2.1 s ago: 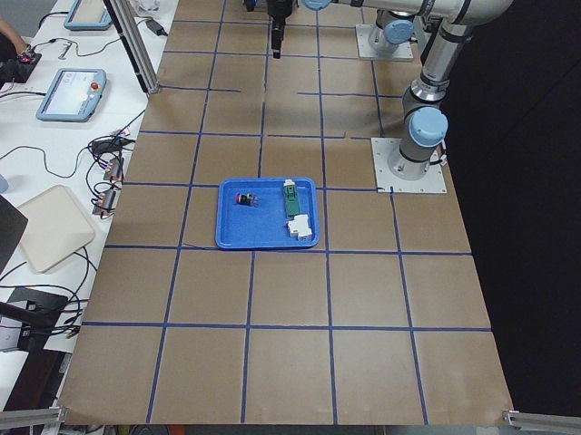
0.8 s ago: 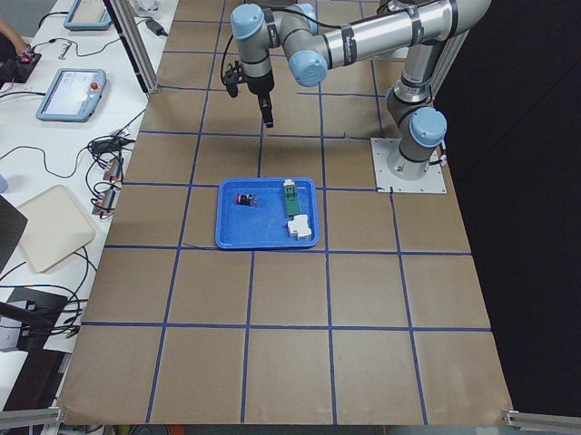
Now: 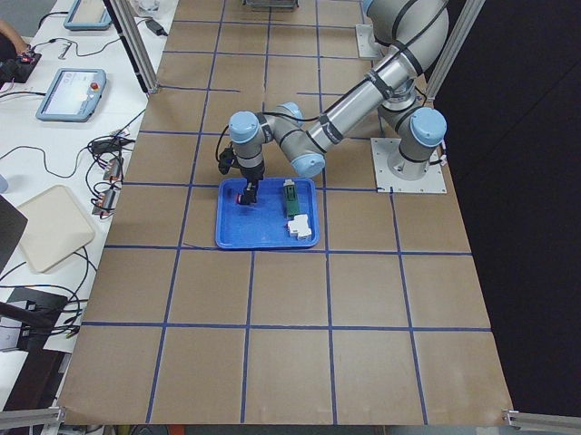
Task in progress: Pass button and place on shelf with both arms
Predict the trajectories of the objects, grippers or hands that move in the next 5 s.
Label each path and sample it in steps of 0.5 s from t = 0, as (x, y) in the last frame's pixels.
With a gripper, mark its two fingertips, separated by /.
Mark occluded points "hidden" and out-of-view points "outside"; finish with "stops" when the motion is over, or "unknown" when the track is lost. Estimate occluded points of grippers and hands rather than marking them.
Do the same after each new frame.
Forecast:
red and black push button: (246, 199) (245, 196) (243, 193) (243, 177) (246, 121) (250, 65) (251, 34) hidden hidden hidden hidden
black robot gripper: (249, 205)/(252, 195) (248, 202)/(251, 193) (247, 198)/(250, 192) (247, 183)/(249, 178) (248, 126)/(252, 123) (248, 70)/(255, 68) (249, 39)/(257, 38) outside outside outside outside

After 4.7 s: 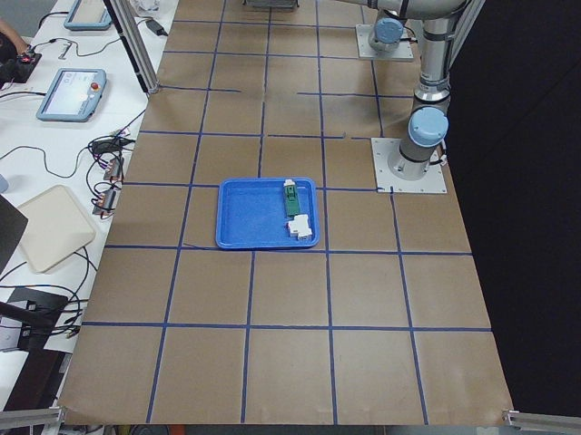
black robot gripper: outside outside outside outside outside outside outside (243, 43)/(270, 39) (248, 52)/(269, 43) (255, 59)/(270, 46) (260, 61)/(272, 47)

